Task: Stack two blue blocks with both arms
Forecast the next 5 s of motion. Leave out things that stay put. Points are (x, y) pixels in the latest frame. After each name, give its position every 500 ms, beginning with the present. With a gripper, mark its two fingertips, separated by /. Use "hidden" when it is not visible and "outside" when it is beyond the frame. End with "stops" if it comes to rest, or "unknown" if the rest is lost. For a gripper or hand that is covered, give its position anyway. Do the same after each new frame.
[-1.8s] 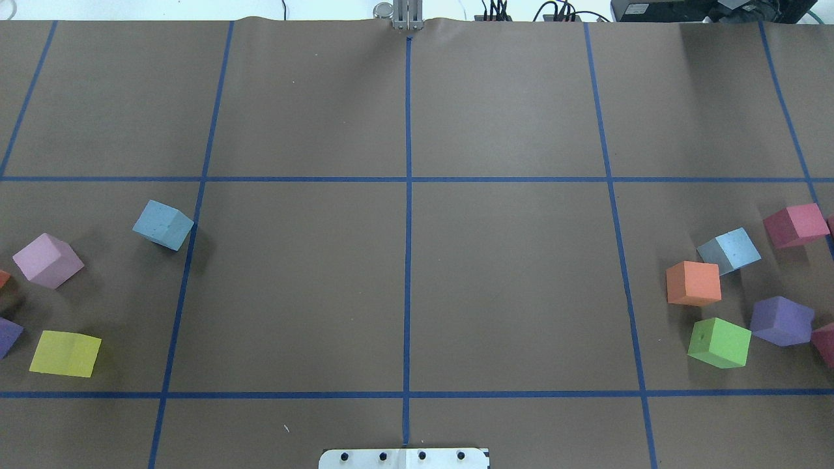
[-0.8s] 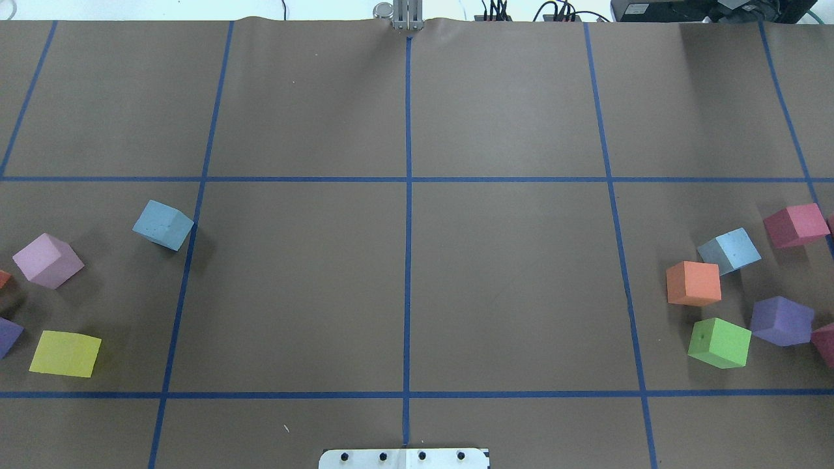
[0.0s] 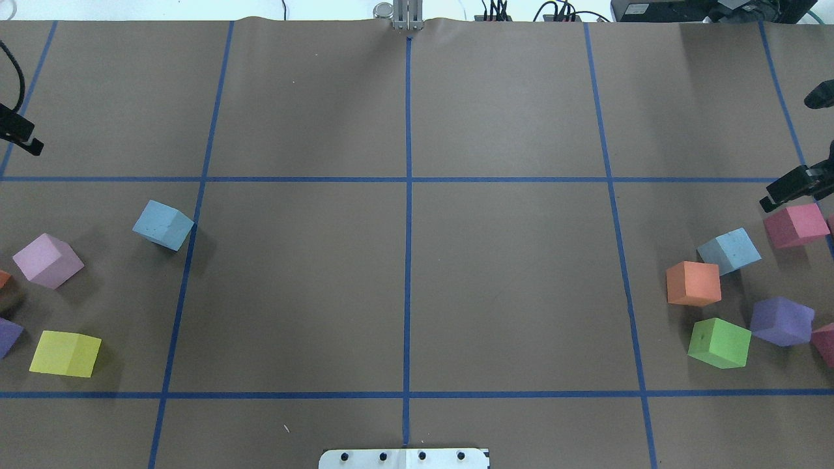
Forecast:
robot's left gripper: outside/(35, 151) (51, 149)/(101, 155) (82, 164)/(132, 171) (115, 185)/(162, 194) (117, 196)/(162, 206) stops
robot's right gripper: (766, 206)/(812, 195) (728, 209)/(777, 202) (736, 222)/(784, 213) (740, 231)/(786, 221) (728, 239)/(775, 230) (715, 243)/(762, 235) (708, 247)/(754, 238) (709, 250)/(754, 240) (711, 252)/(756, 240) stops

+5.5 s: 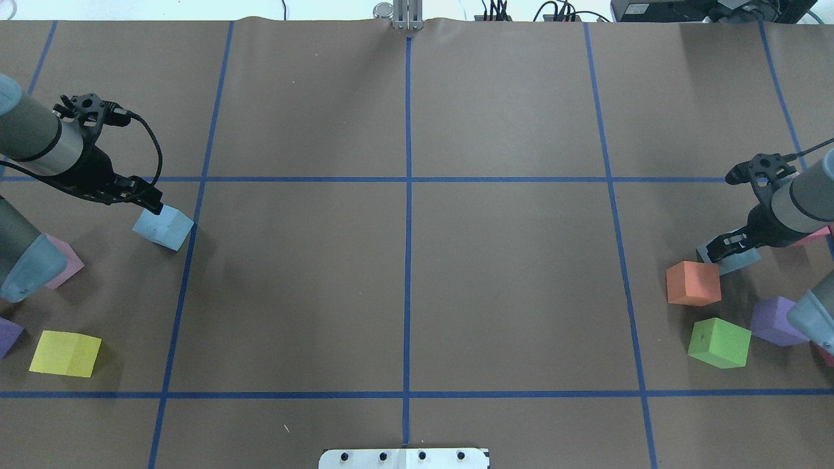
light blue block: (163, 225) (163, 225) (163, 225) (163, 225) (163, 225) (163, 225) (163, 225) (166, 228) (177, 232) (192, 226) (201, 219)
light blue block: (728, 251) (724, 250) (723, 244) (726, 226) (710, 197) (631, 200) (549, 220) (492, 237) (449, 248) (418, 256) (406, 260)
robot's left gripper: (112, 200)/(158, 210) (113, 202)/(158, 212) (117, 204)/(162, 214) (121, 205)/(166, 214) (130, 208)/(175, 219) (133, 211)/(177, 223) (144, 214)/(186, 227) (152, 217)/(186, 227) (164, 223)/(192, 231) (182, 218)/(212, 221) (188, 212)/(220, 213)
robot's right gripper: (712, 257)/(745, 247) (707, 251)/(733, 243) (705, 249)/(730, 240) (718, 225)/(744, 218) (695, 192)/(725, 186) (609, 194)/(641, 191) (531, 213)/(563, 214) (476, 231)/(507, 233) (431, 238)/(461, 242) (403, 251)/(432, 253) (394, 256)/(422, 258)

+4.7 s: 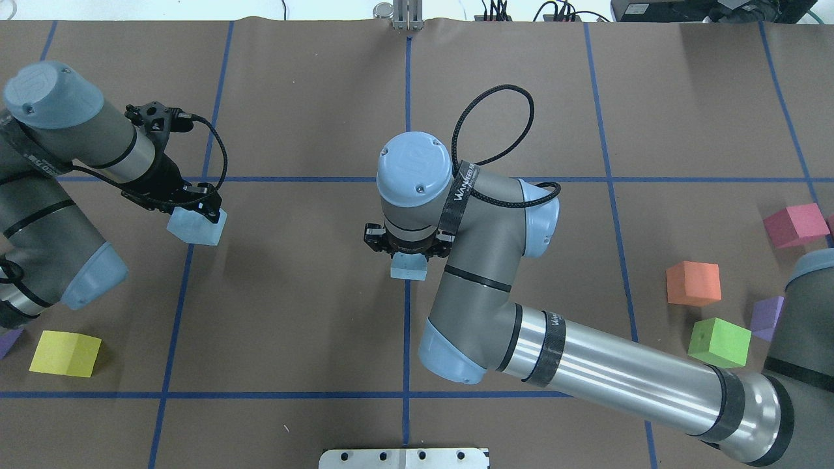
light blue block: (197, 223) (202, 217) (205, 213) (228, 198) (275, 182) (315, 190) (356, 198) (379, 216) (388, 234) (391, 242) (391, 244)
robot's left gripper: (184, 215)/(215, 218) (189, 210)/(221, 211) (190, 207)/(223, 207) (213, 194)/(247, 191) (262, 174)/(297, 172) (314, 177)/(349, 175) (346, 187)/(380, 186) (361, 207)/(396, 206) (371, 228)/(406, 228) (373, 233)/(410, 233) (368, 231)/(417, 231)
robot's right gripper: (397, 254)/(426, 256) (393, 256)/(421, 258) (382, 253)/(426, 257) (404, 223)/(455, 229) (456, 185)/(507, 189) (503, 165)/(554, 165) stops

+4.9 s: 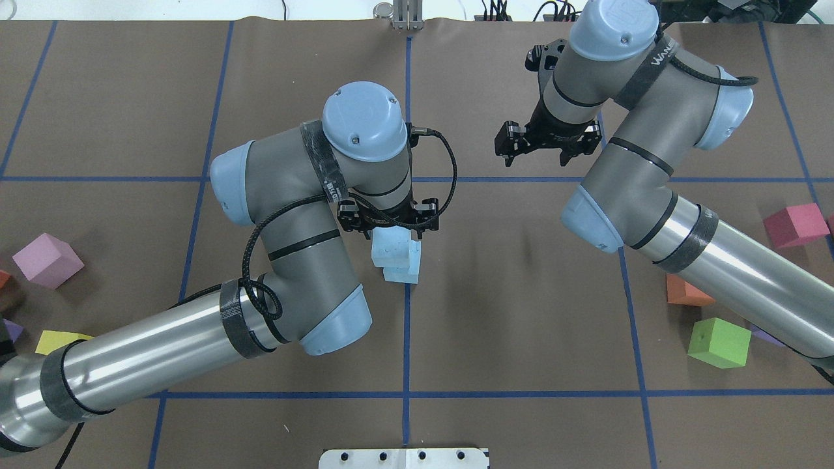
robot's left gripper: (370, 232)/(415, 232) (366, 230)/(419, 230) (368, 227)/(421, 227) (337, 181)/(392, 183) (221, 113)/(278, 127) (29, 51)/(86, 73) outside outside outside outside outside
robot's right gripper: (509, 162)/(559, 161) (509, 162)/(559, 161) (508, 162)/(558, 161) (518, 139)/(570, 139) (576, 92)/(629, 89) (690, 73)/(744, 69) (827, 124)/outside outside outside stops

